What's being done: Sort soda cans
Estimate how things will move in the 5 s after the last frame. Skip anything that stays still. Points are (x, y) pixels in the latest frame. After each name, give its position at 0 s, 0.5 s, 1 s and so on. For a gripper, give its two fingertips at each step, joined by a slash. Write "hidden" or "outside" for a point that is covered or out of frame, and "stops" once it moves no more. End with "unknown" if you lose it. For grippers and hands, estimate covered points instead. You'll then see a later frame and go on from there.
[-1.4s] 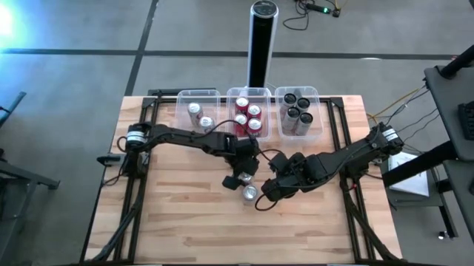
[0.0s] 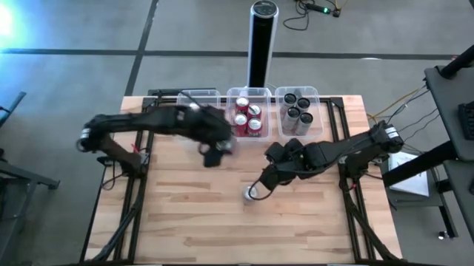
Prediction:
silver soda can: (224, 146) (212, 134) (199, 122) (192, 119) (193, 125) stops
robot's left gripper: (232, 136)/(231, 152) (193, 115)/(198, 129) (191, 114)/(198, 126) (192, 117)/(200, 127) (194, 121)/(201, 130) (193, 120)/(201, 130) (191, 120)/(201, 131) (202, 118)/(210, 131) (205, 106)/(215, 119) (200, 94)/(211, 103) (206, 95)/(215, 104)
robot's right gripper: (263, 168)/(275, 153) (254, 162)/(266, 147) (254, 163)/(266, 148) (254, 163)/(267, 149) (255, 164)/(267, 150) (255, 164)/(267, 150) (255, 163)/(268, 150) (255, 163)/(268, 150) (254, 164)/(267, 152) (255, 169)/(268, 157) (255, 168)/(268, 155)

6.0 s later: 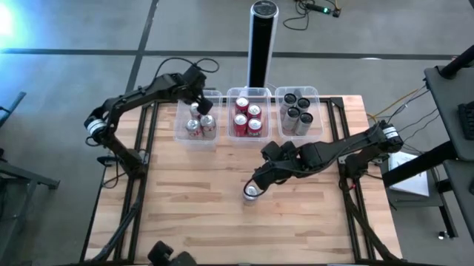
silver soda can: (250, 195) (250, 195) (250, 195) (249, 195) (247, 196) (244, 196) (244, 196) (245, 198) (250, 196) (246, 172) (221, 126)
robot's left gripper: (192, 96)/(203, 104) (186, 98)/(198, 103) (186, 97)/(198, 103) (207, 118)/(208, 133) (214, 162)/(213, 178) (218, 177)/(215, 193) (235, 183)/(232, 200) (250, 192)/(245, 208) (252, 192)/(249, 206) (265, 168)/(267, 185) (219, 100)/(229, 112)
robot's right gripper: (255, 169)/(269, 157) (257, 171)/(270, 159) (257, 172)/(270, 159) (273, 198)/(282, 181) (259, 214)/(266, 197) (243, 209)/(250, 192) (252, 210)/(260, 194) (262, 210)/(271, 194) (271, 203)/(280, 187) (280, 181)/(290, 163) (281, 182)/(292, 165)

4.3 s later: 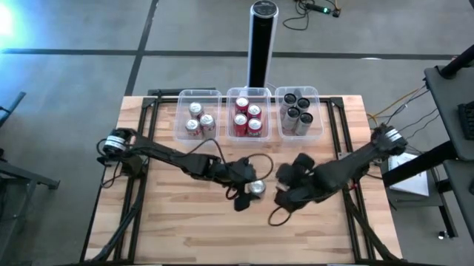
silver soda can: (256, 190) (231, 145) (206, 99) (207, 94) (212, 97) (213, 100) (213, 104) (212, 107) (210, 111) stops
robot's left gripper: (260, 183)/(260, 198) (242, 122)/(249, 137) (196, 83)/(208, 92) (205, 86)/(216, 93) (208, 93)/(219, 99) (206, 94)/(218, 100) (209, 98)/(219, 106) (209, 101)/(220, 111) (210, 105)/(219, 116) (190, 124)/(202, 131) (186, 125)/(198, 133)
robot's right gripper: (277, 187)/(286, 170) (283, 183)/(293, 165) (278, 177)/(291, 162) (276, 173)/(290, 162) (275, 170)/(290, 159) stops

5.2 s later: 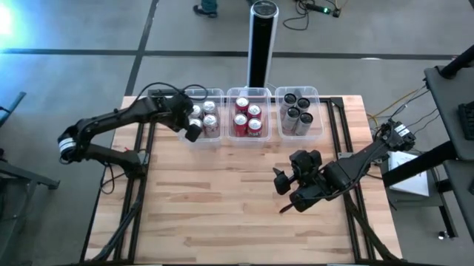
robot's left gripper: (185, 125)/(197, 133) (186, 123)/(198, 131) (195, 88)/(204, 101) (203, 76)/(210, 93) (208, 93)/(211, 110) (180, 110)/(183, 127) (186, 129)/(185, 146) (192, 142)/(191, 156) (192, 139)/(192, 153) (187, 137)/(186, 152) (186, 139)/(185, 154)
robot's right gripper: (274, 168)/(289, 157) (274, 168)/(289, 157) (276, 160)/(289, 142) (260, 160)/(260, 149) (270, 149)/(270, 149) (291, 129)/(291, 129) (295, 153)/(295, 153) (295, 167)/(295, 167) (294, 169)/(293, 169) (306, 165)/(306, 165) (303, 161)/(303, 160)

